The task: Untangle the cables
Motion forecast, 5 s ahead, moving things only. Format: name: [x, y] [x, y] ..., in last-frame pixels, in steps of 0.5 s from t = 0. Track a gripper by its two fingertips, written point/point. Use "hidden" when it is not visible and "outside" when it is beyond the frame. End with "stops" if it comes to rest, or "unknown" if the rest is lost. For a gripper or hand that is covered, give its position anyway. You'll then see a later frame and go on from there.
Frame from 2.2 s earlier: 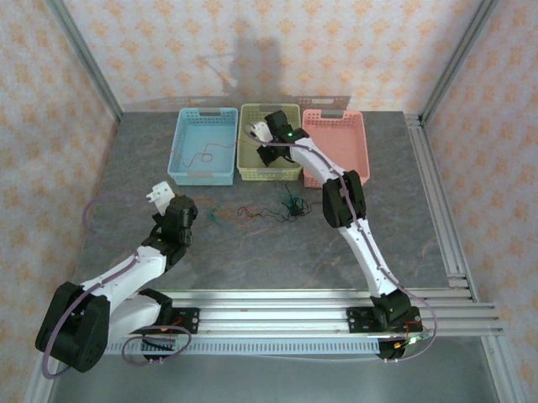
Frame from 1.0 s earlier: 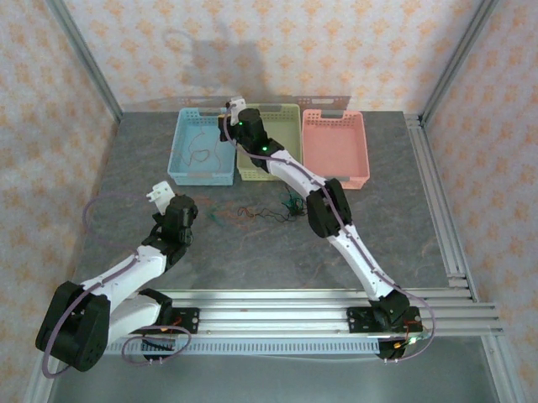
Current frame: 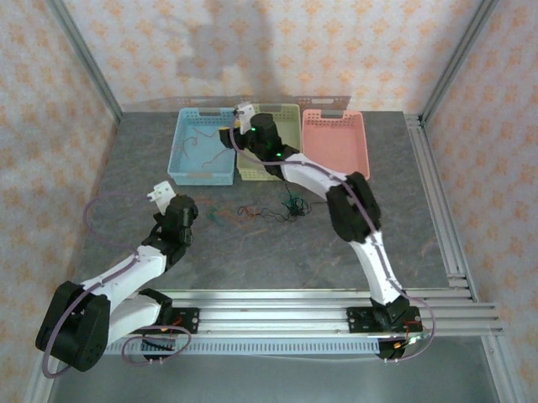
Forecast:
orange cable: [227, 211] [227, 211] [227, 211] [227, 211] [232, 207] [235, 202] [230, 201] [203, 214] [206, 212] [234, 217] [254, 216]
coiled green cable: [293, 204] hidden hidden hidden hidden hidden [335, 212] [336, 209] [338, 210] hidden hidden
black cable: [292, 210] hidden hidden hidden hidden hidden [333, 217] [329, 217] stops
black cable: [271, 212] [271, 212] [271, 212] [272, 212] [287, 205] [325, 193] [333, 191] [346, 182] [330, 186] [340, 202] [342, 206]
robot's left gripper: [172, 197]/[172, 197] [172, 194]/[173, 194] [173, 194]/[173, 194] [173, 194]/[173, 194] [172, 194]/[172, 194] [168, 194]/[168, 194] [157, 200]/[157, 200] [151, 204]/[151, 204] [165, 197]/[165, 197] [220, 180]/[220, 180] [270, 195]/[270, 195]
robot's right gripper: [221, 130]/[235, 124] [251, 183]/[260, 174] [265, 213]/[272, 199] [271, 217]/[275, 207] [280, 210]/[280, 210] [324, 177]/[324, 177] [340, 172]/[340, 172] [358, 172]/[358, 172] [333, 173]/[335, 173] [286, 197]/[297, 186] [288, 194]/[300, 183]

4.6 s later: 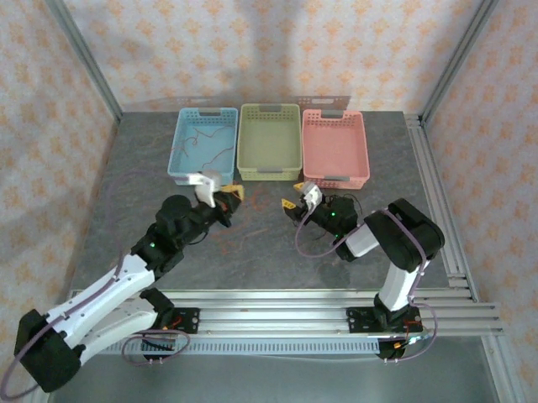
orange cable: [240, 218] [258, 215] [275, 180] [260, 152] [222, 141] [223, 147] stops
black cable: [328, 217] [328, 217] [328, 217] [328, 217] [328, 217] [328, 217] [328, 217] [324, 215] [322, 213] [317, 212] [317, 212]
robot's left gripper: [240, 186]/[240, 186] [271, 188]/[271, 188] [274, 126]/[274, 126] [241, 89]/[241, 89] [201, 83]/[201, 83] [204, 112]/[207, 112] [172, 137]/[197, 125] [153, 199]/[177, 187] [142, 207]/[163, 194] [135, 211]/[158, 195] [134, 213]/[157, 195]
robot's right gripper: [283, 199]/[294, 187] [292, 191]/[306, 181] [310, 178]/[327, 173] [311, 177]/[328, 173] [311, 178]/[327, 173] [310, 179]/[326, 174] [301, 183]/[315, 176] [284, 195]/[296, 185] [274, 194]/[285, 184] [225, 199]/[238, 187] [209, 218]/[222, 205]

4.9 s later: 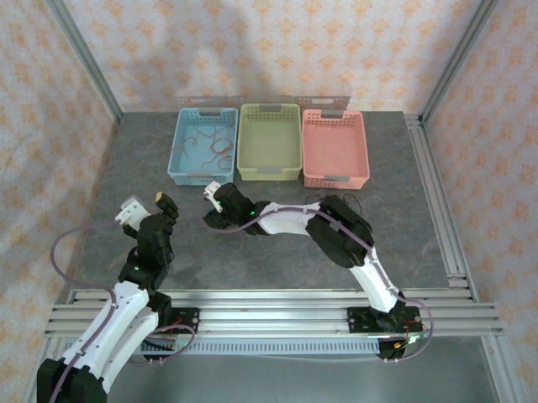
short green cable: hidden [218, 214] hidden [318, 172] hidden hidden hidden [344, 175] stops
coiled green cable: hidden hidden [337, 205] [335, 207] [335, 207] [335, 207] [335, 207] [334, 210] [284, 210] [257, 209] [260, 205]
black cable: [317, 212] [317, 212] [317, 212] [317, 212] [317, 212] [317, 212] [317, 212] [316, 212] [274, 214] [246, 216] [246, 215]
black cable: [342, 206] [342, 206] [342, 206] [335, 207] [335, 207] [335, 207] [335, 207] [333, 208] [283, 206] [256, 206] [260, 203]
robot's left gripper: [135, 212]/[158, 195] [134, 213]/[157, 195] [134, 213]/[157, 195] [135, 213]/[157, 196] [135, 213]/[158, 196] [136, 213]/[159, 196] [136, 214]/[159, 197] [136, 214]/[159, 197] [139, 214]/[162, 197] [150, 208]/[173, 195] [181, 196]/[204, 190]
robot's right gripper: [208, 216]/[222, 202] [215, 212]/[216, 211] [242, 194]/[242, 194] [321, 153]/[321, 153] [332, 154]/[348, 156] [344, 177]/[357, 184] [344, 199]/[357, 208] [337, 211]/[340, 213] [295, 205]/[295, 205] [263, 197]/[263, 197] [270, 206]/[270, 206]

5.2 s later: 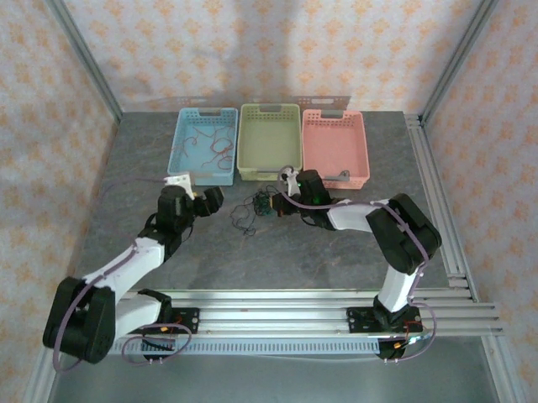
coiled green cable: [263, 203] [269, 198] [274, 195] [274, 195] [280, 194] [299, 192] [316, 193] [322, 197] [329, 204] [343, 210] [357, 215]
black cable: [248, 215] [254, 213] [259, 211] [260, 211] [257, 206] [249, 195] [235, 200] [226, 206] [226, 211] [231, 217] [237, 223]
black cable: [263, 201] [269, 197] [275, 194] [275, 193] [280, 193] [295, 193] [314, 193] [322, 195] [329, 201] [343, 207] [356, 213]
robot's left gripper: [196, 193]/[218, 189] [228, 193]/[248, 194] [230, 197]/[246, 198] [241, 200]/[254, 201] [247, 201]/[247, 201] [199, 192]/[199, 192] [157, 202]/[157, 202] [141, 210]/[141, 210] [129, 221]/[129, 221] [129, 222]/[129, 222] [126, 226]/[126, 226]
robot's right gripper: [272, 201]/[272, 201] [276, 195]/[276, 195] [284, 192]/[284, 191] [284, 191]/[284, 191] [285, 191]/[285, 191] [311, 185]/[311, 185] [339, 184]/[339, 184] [363, 186]/[363, 186] [379, 190]/[379, 190] [394, 184]/[394, 184] [414, 198]/[414, 198]

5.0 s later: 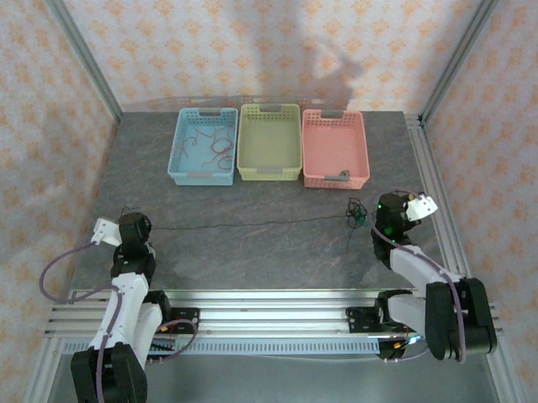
coiled green cable: [358, 216] [352, 210] [351, 209] [351, 209] [342, 198] [330, 185] [323, 180] [332, 205] stops
black cable: [237, 223] [247, 223] [249, 223] [250, 223] [237, 222] [220, 220] [203, 219] [192, 220] stops
black cable: [357, 213] [352, 206] [351, 204] [351, 204] [344, 194] [335, 183] [329, 179] [333, 202] stops
robot's left gripper: [126, 226]/[126, 226] [142, 219]/[154, 205] [218, 183]/[243, 185] [303, 191]/[321, 204] [303, 208]/[316, 222] [302, 214]/[302, 214] [198, 167]/[198, 167] [182, 182]/[182, 182] [170, 210]/[193, 200] [194, 209]/[219, 205] [202, 212]/[217, 212]
robot's right gripper: [412, 198]/[412, 198] [371, 186]/[371, 187] stops

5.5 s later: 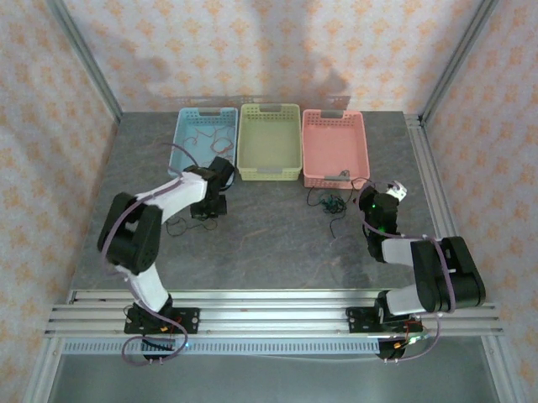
coiled green cable: [334, 204] [334, 204] [334, 204] [334, 204] [334, 204] [333, 204] [306, 211] [276, 219] [259, 223] stops
black cable: [191, 222] [212, 181] [248, 99] [271, 141] [265, 154] [265, 148] stops
black cable: [335, 203] [335, 203] [335, 203] [335, 203] [335, 203] [325, 200] [302, 207] [278, 215] [263, 219] stops
robot's left gripper: [209, 215]/[209, 215] [229, 137]/[229, 137] [253, 46]/[253, 46] [283, 106]/[283, 106] [258, 134]/[281, 136] [228, 159]/[255, 161] [212, 187]/[236, 187] [208, 188]/[232, 187] [215, 192]/[239, 188] [225, 215]/[247, 209] [230, 227]/[247, 222]
robot's right gripper: [369, 187]/[369, 187] [369, 187]/[369, 187] [368, 188]/[368, 188] [366, 187]/[366, 187] [364, 186]/[364, 187] [328, 181]/[328, 181] [270, 177]/[270, 177] [282, 195]/[282, 195] [287, 190]/[287, 190] stops

